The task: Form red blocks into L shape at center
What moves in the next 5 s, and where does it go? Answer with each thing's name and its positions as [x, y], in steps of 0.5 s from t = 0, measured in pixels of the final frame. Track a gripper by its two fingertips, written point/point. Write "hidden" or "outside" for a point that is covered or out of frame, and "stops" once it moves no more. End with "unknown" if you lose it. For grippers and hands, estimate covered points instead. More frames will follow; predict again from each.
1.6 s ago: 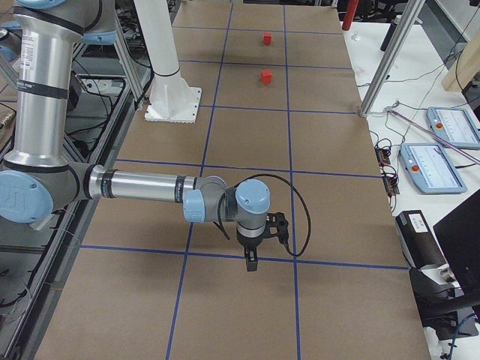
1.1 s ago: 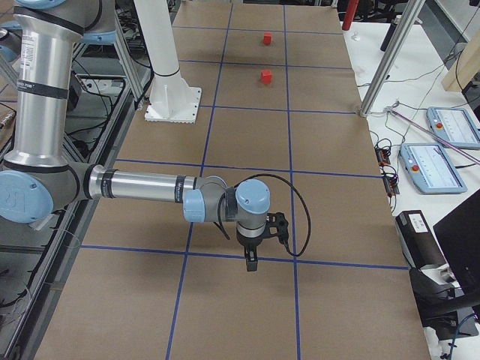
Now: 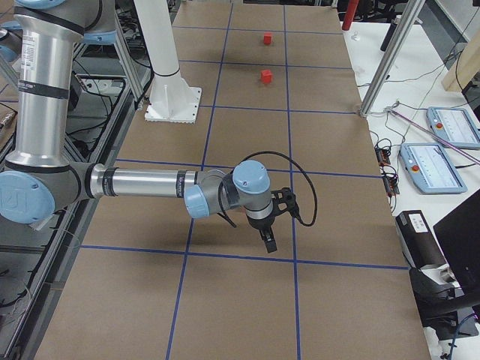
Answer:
red block: hidden hidden [248, 202] [248, 202] [248, 202] [248, 202] [247, 202] [252, 192] [263, 174] [274, 156] [268, 134]
robot's right gripper: [260, 227]/[267, 251] [268, 216]/[279, 239] [271, 194]/[281, 216] [264, 184]/[270, 204] [251, 187]/[255, 206] [248, 190]/[253, 209] [247, 191]/[252, 209] [248, 194]/[252, 205] [261, 179]/[265, 189] [276, 145]/[280, 153] [270, 117]/[271, 125]

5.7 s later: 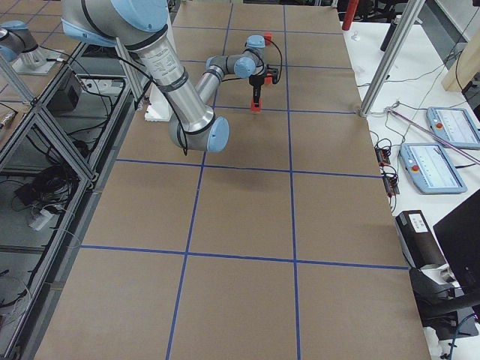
robot's left gripper: outside outside outside outside outside outside outside outside outside [284, 20]/[280, 25] [273, 49]/[272, 54]
robot's right gripper: [258, 102]/[258, 108] [258, 99]/[257, 105] [257, 100]/[256, 106] [255, 101]/[255, 107] [255, 101]/[254, 107] [255, 101]/[254, 108] [255, 98]/[254, 109] [264, 98]/[263, 109] [292, 115]/[293, 127] [309, 152]/[314, 168] [301, 196]/[309, 216]

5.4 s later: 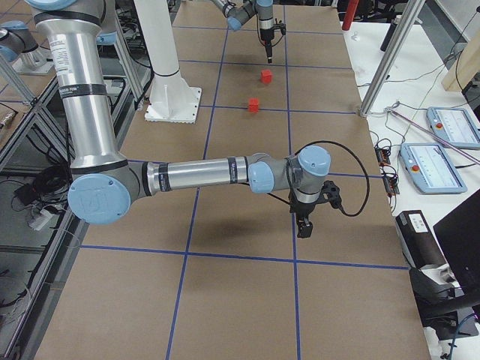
red block: [266, 76] [266, 76] [266, 77] [267, 78] [275, 87] [277, 95] [273, 101] [270, 104] stops
robot's left gripper: [268, 59]/[269, 65] [265, 67]/[268, 76] [263, 71]/[265, 80] [263, 75]/[264, 81] [269, 79]/[269, 85] [276, 94]/[275, 100] [271, 101]/[269, 107] [268, 100]/[267, 107] [266, 101]/[264, 107] stops
robot's right gripper: [292, 214]/[300, 237] [286, 221]/[292, 245] [285, 222]/[291, 245] [285, 222]/[291, 246] [285, 224]/[291, 247] stops

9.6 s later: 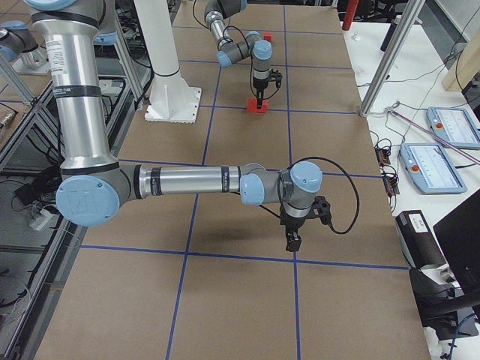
robot's left gripper: [259, 103]/[258, 109] [259, 102]/[258, 110] [259, 99]/[258, 108] [260, 82]/[258, 91] [269, 51]/[265, 59] [272, 27]/[268, 35] [270, 28]/[268, 35] [269, 30]/[268, 37] [270, 31]/[268, 37] [269, 32]/[268, 38] [267, 35]/[265, 41]
robot's right gripper: [283, 225]/[289, 249] [283, 225]/[289, 249] [283, 226]/[289, 249] [283, 226]/[288, 249] [280, 228]/[286, 252] stops

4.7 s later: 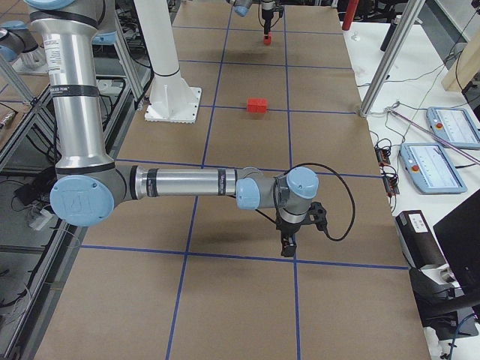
red block: [267, 38] [267, 38] [267, 38] [270, 38] [276, 38] [278, 43] [273, 57] [269, 69] [270, 73] [271, 77] [268, 85]
robot's left gripper: [268, 34]/[266, 40] [267, 35]/[265, 41] [266, 36]/[264, 41] [266, 36]/[265, 41] [270, 38]/[268, 41] [282, 39]/[278, 42] [282, 54]/[276, 56] [270, 68]/[263, 69] [269, 72]/[261, 72] [273, 79]/[264, 79] [271, 90]/[262, 90]
robot's right gripper: [279, 230]/[284, 254] [279, 231]/[284, 255] [279, 230]/[284, 254] [279, 230]/[283, 254] [279, 230]/[283, 254] [279, 230]/[284, 254] [278, 232]/[283, 256] [275, 235]/[279, 259] [274, 243]/[279, 269] [267, 250]/[275, 276] [263, 252]/[271, 278]

